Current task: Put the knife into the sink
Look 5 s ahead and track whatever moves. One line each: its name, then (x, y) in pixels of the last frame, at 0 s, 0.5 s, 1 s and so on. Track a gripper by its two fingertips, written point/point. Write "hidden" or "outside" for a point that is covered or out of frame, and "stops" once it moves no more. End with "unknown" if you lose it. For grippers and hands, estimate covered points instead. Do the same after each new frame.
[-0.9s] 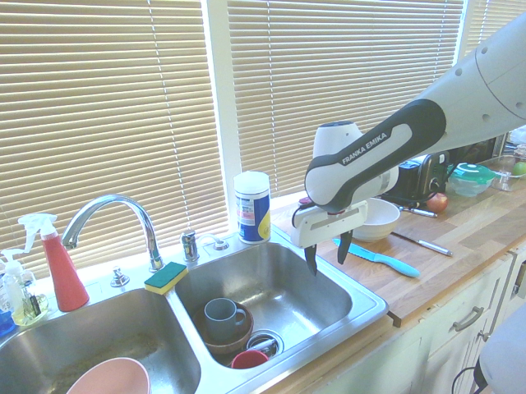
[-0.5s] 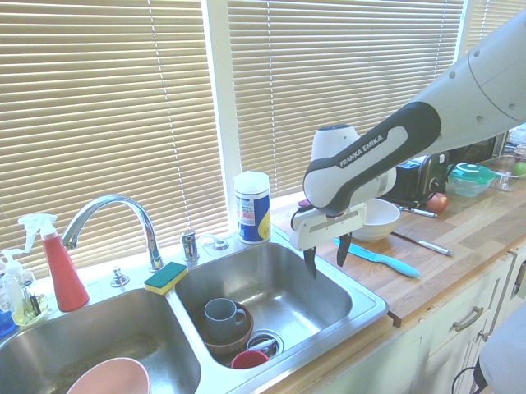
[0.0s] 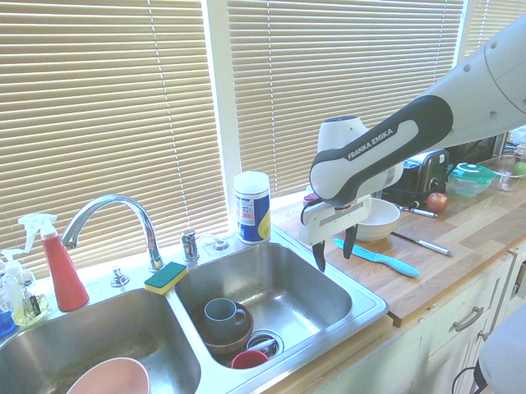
blue plastic knife: (377, 258) (377, 258) (377, 258) (377, 258) (377, 258) (377, 258) (376, 258) (374, 259) (372, 257) (368, 248) (351, 237)
robot gripper: (322, 271)/(346, 259) (366, 273)/(381, 257) (382, 272)/(396, 256) (386, 272)/(400, 256) (383, 272)/(397, 257) (380, 270)/(393, 257) (379, 269)/(388, 259) (380, 266)/(385, 261) (378, 265)/(384, 260) (374, 254)/(380, 250) (357, 243)/(363, 238)

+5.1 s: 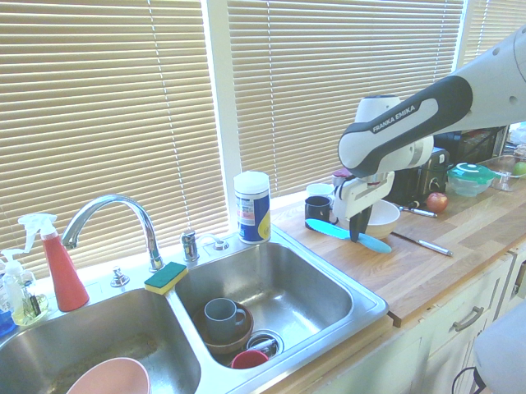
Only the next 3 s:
blue plastic knife: (348, 236) (294, 259) (275, 305) (272, 320) (270, 329) stops
robot gripper: (354, 241)/(361, 236) (296, 266)/(304, 262) (275, 309)/(283, 306) (272, 326)/(280, 323) (270, 336)/(279, 333) (268, 338)/(280, 334) (265, 337)/(282, 332)

